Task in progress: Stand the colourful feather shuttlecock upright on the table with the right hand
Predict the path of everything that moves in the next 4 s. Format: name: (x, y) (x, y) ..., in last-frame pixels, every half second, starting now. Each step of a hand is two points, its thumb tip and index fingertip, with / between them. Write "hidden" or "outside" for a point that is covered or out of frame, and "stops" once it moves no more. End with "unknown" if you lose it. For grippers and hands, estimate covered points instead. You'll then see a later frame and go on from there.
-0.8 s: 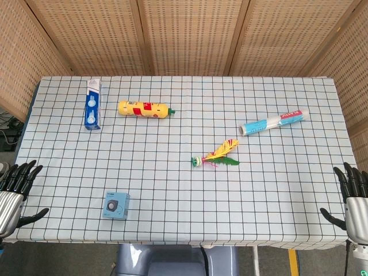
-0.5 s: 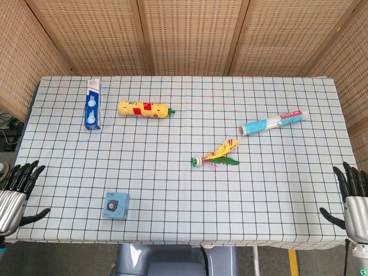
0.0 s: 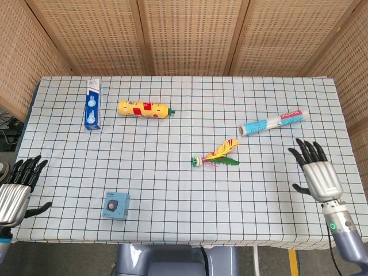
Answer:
colourful feather shuttlecock: (216, 156) (216, 156) (216, 156) (216, 156) (214, 155) (210, 152) (216, 148) (213, 146) (217, 142)
left robot hand: (52, 203)/(47, 160) (51, 197)/(46, 155) (51, 195)/(45, 153) (50, 194)/(45, 152) (50, 194)/(44, 152) (51, 195)/(45, 153) (53, 197)/(47, 155) stops
right robot hand: (293, 185)/(289, 149) (246, 154)/(241, 139) (237, 152)/(233, 141) (231, 151)/(227, 143) (229, 149)/(228, 144) (226, 144)/(225, 140) (223, 141)/(220, 137) (211, 141)/(207, 137) (223, 143)/(206, 116)

